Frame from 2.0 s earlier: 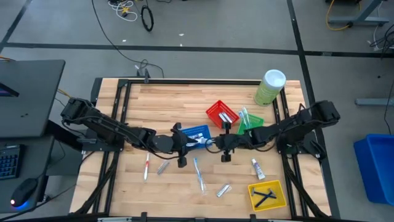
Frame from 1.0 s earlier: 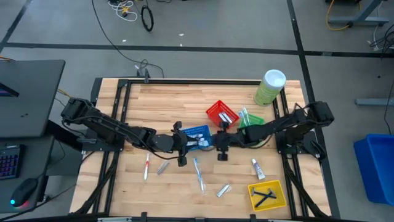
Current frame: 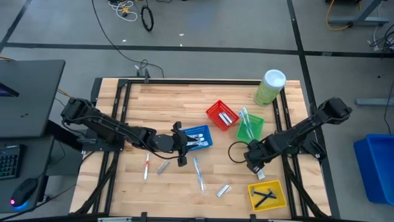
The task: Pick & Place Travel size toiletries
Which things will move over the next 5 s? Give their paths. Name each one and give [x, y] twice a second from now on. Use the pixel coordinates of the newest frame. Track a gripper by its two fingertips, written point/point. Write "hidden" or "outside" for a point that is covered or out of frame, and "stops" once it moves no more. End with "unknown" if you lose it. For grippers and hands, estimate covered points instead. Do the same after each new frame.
white toothpaste tube: [258, 169] [258, 169] [258, 169] [259, 169] hidden [221, 139] [220, 117] [220, 112] stops
robot's left gripper: [198, 141]/[198, 144] [198, 141]/[198, 144] [198, 141]/[198, 145] [198, 141]/[198, 144] [198, 143]/[198, 147] [200, 140]/[200, 144] [202, 127]/[204, 134] [212, 117]/[216, 126] [215, 112]/[219, 120] [215, 112]/[218, 118] [216, 114]/[217, 117]
robot's right gripper: [259, 164]/[263, 160] [253, 169]/[259, 163] [253, 170]/[259, 164] [254, 167]/[256, 165] [231, 163]/[232, 161] [217, 142]/[217, 138] [218, 116]/[220, 113] [218, 109]/[220, 106] stops

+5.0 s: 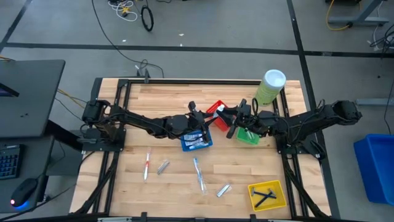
white toothpaste tube: [218, 113] [217, 115] [206, 139] [199, 139] [196, 138] stops
robot's left gripper: [216, 114]/[217, 117] [214, 118]/[214, 119] [202, 141]/[202, 143] [195, 145]/[195, 146] [192, 141]/[193, 144] [184, 144]/[185, 149] [172, 157]/[172, 162] [170, 148]/[169, 154] [171, 145]/[171, 151] [173, 147]/[172, 153] [173, 151]/[173, 156]
robot's right gripper: [217, 111]/[218, 109] [216, 113]/[218, 108] [217, 113]/[220, 107] [217, 114]/[220, 108] [217, 114]/[220, 108] [216, 118]/[218, 112] [214, 128]/[215, 120] [209, 136]/[211, 128] [209, 137]/[210, 130] [208, 137]/[210, 129] [213, 157]/[210, 148]

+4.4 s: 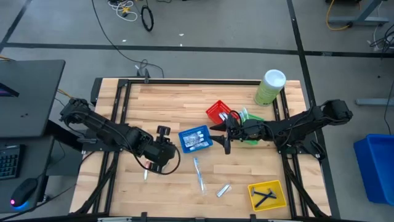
wrapped silver nail clipper: [163, 167] hidden hidden [163, 167] [163, 167] hidden hidden hidden [193, 150] [200, 146] [203, 145]
robot's left gripper: [172, 147]/[171, 153] [174, 151]/[174, 156] [168, 159]/[169, 163] [161, 159]/[164, 164] [163, 159]/[166, 165] [165, 166]/[167, 172] [164, 166]/[165, 170] [171, 165]/[171, 166] [193, 154]/[193, 155] [197, 146]/[197, 147] [199, 145]/[199, 146]
robot's right gripper: [208, 137]/[210, 129] [212, 154]/[210, 145] [213, 158]/[211, 149] [214, 159]/[211, 150] [214, 159]/[212, 150] [214, 159]/[212, 151] [214, 159]/[212, 151] [214, 159]/[212, 151] [212, 153]/[211, 145] [203, 151]/[203, 143] [201, 149]/[201, 142]

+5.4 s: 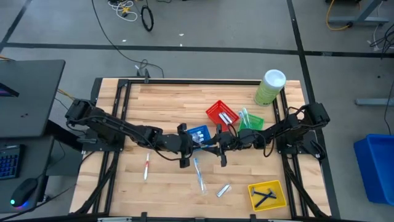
wrapped silver nail clipper: [204, 145] [204, 145] [203, 144] [216, 122] [220, 114] [218, 116] [217, 118] stops
robot's left gripper: [200, 145]/[200, 146] [200, 145]/[200, 146] [200, 142]/[200, 145] [198, 131]/[200, 136] [198, 131]/[200, 135] [198, 132]/[200, 136] [198, 132]/[200, 136] [195, 140]/[197, 145] [175, 161]/[176, 165] [153, 159]/[157, 161] [142, 158]/[149, 160]
robot's right gripper: [201, 149]/[201, 145] [201, 147]/[201, 146] [201, 146]/[201, 144] [212, 125]/[213, 124] [222, 110]/[223, 109] [221, 110]/[222, 109] [219, 115]/[222, 113] [216, 122]/[220, 118] [215, 121]/[218, 117] [211, 121]/[215, 114] [209, 118]/[213, 110]

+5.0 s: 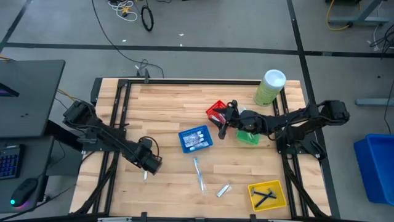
wrapped red toothbrush: [147, 167] [147, 165] [167, 153] [186, 141] [196, 135] [198, 134] [201, 132] [210, 128] [235, 122] [244, 126] [243, 126]
robot's left gripper: [142, 158]/[149, 160] [146, 156]/[150, 158] [165, 151]/[166, 152] [188, 140]/[189, 140] [198, 130]/[199, 131] [199, 131]/[200, 132] [199, 131]/[200, 132] [197, 132]/[199, 135] [197, 135]/[199, 138] stops
robot's right gripper: [209, 118]/[213, 110] [208, 122]/[210, 115] [208, 133]/[209, 126] [204, 146]/[203, 138] [200, 143]/[200, 134] [190, 138]/[191, 130] [190, 134]/[190, 133] [198, 129]/[199, 128] [235, 124]/[235, 123] [246, 129]/[247, 128] [244, 129]/[247, 126]

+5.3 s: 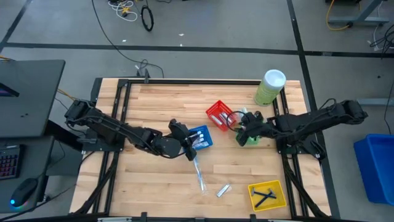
wrapped silver nail clipper: [223, 190] [223, 190] [223, 190] [223, 190] [223, 190] [220, 188] [222, 156] [224, 123] [224, 117] stops
robot's right gripper: [235, 129]/[240, 124] [221, 152]/[220, 144] [216, 163]/[214, 156] [218, 181]/[214, 174] [222, 192]/[218, 186] [223, 192]/[220, 186] [222, 184]/[221, 182] [226, 126]/[227, 124] [223, 112]/[225, 111] [223, 117]/[224, 115] [217, 120]/[220, 116]

